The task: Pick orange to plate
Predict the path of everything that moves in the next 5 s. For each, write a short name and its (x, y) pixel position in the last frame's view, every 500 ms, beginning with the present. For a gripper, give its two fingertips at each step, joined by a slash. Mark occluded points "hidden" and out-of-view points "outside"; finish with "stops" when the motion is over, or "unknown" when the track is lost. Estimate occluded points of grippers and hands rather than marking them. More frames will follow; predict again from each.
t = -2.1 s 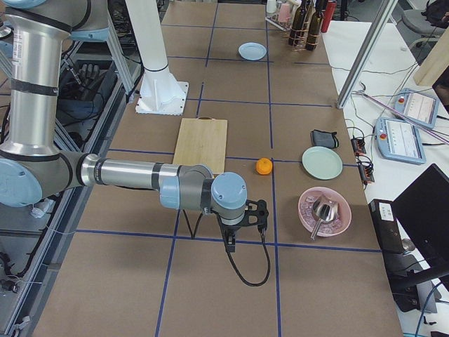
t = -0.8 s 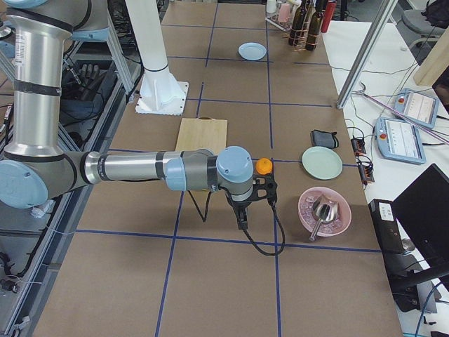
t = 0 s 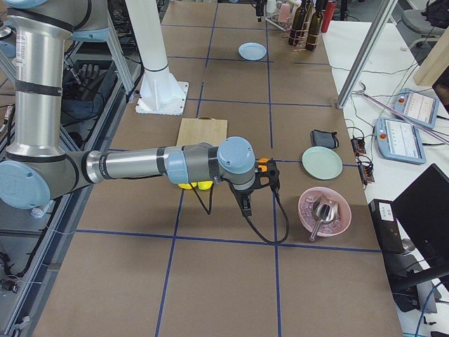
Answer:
light blue plate: (253, 51) (253, 51) (253, 51) (253, 51) (252, 52) (252, 52) (254, 53) (260, 55) (266, 58) hidden hidden
left gripper: (247, 216)/(248, 209) (247, 215)/(248, 207) (247, 214)/(248, 206) (248, 213)/(248, 205) (248, 212)/(248, 204) (248, 211)/(248, 203) (248, 210)/(248, 203) (247, 210)/(248, 202) (247, 207)/(248, 199) (249, 190)/(250, 182) (251, 173)/(252, 165)
right gripper: (260, 22)/(260, 19) (258, 37)/(257, 34) (256, 44)/(255, 42) (254, 47)/(254, 45) (253, 46)/(253, 44) (253, 44)/(253, 43) (254, 44)/(254, 43) (259, 47)/(259, 46) (262, 51)/(262, 50) (257, 66)/(257, 65) (252, 82)/(252, 80)

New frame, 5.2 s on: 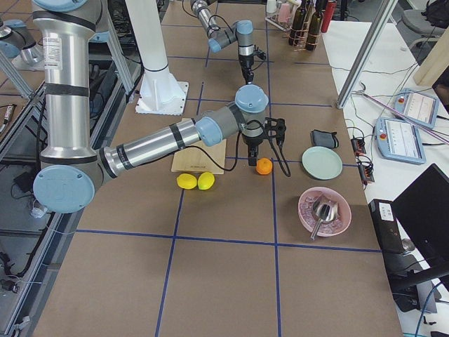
orange: (264, 166) (264, 166) (264, 166) (264, 166) (264, 166) (264, 166) (264, 166) (268, 151) (275, 122) (269, 109) (260, 99)
left gripper: (252, 166)/(253, 158) (253, 168)/(254, 160) (254, 171)/(255, 163) (256, 173)/(257, 165) (259, 174)/(260, 165) (262, 175)/(263, 166) (264, 176)/(265, 166) (268, 160)/(268, 151) (273, 130)/(275, 122) (267, 117)/(269, 110) (258, 106)/(261, 100)
right gripper: (250, 88)/(250, 86) (253, 80)/(253, 77) (256, 72)/(256, 68) (258, 67)/(258, 64) (259, 67)/(258, 64) (259, 67)/(258, 63) (259, 67)/(258, 63) (260, 66)/(259, 62) (263, 64)/(262, 60) (264, 53)/(264, 49) (265, 40)/(265, 37)

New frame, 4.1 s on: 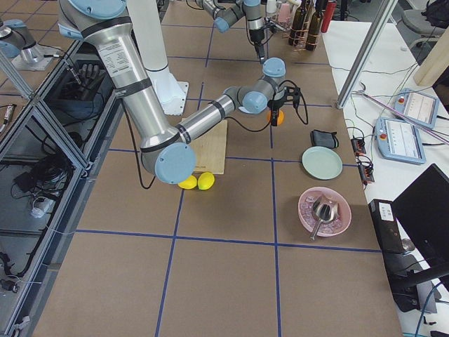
orange: (276, 117) (267, 107) (259, 97) (255, 94) (256, 98) (257, 102) hidden hidden hidden (257, 103) (257, 103)
left gripper: (274, 126)/(276, 117) (266, 115)/(268, 108) (257, 105)/(260, 99) (254, 99)/(256, 94) (256, 99)/(258, 94) (259, 98)/(260, 93) (264, 132)/(267, 128) (269, 168)/(274, 164) (264, 199)/(267, 194) (253, 227)/(254, 220) (253, 232)/(254, 224)
right gripper: (263, 63)/(262, 60) (264, 51)/(264, 47) (265, 38)/(265, 35) (266, 29)/(266, 26) (268, 23)/(267, 20) (269, 18)/(268, 15) outside outside outside outside outside

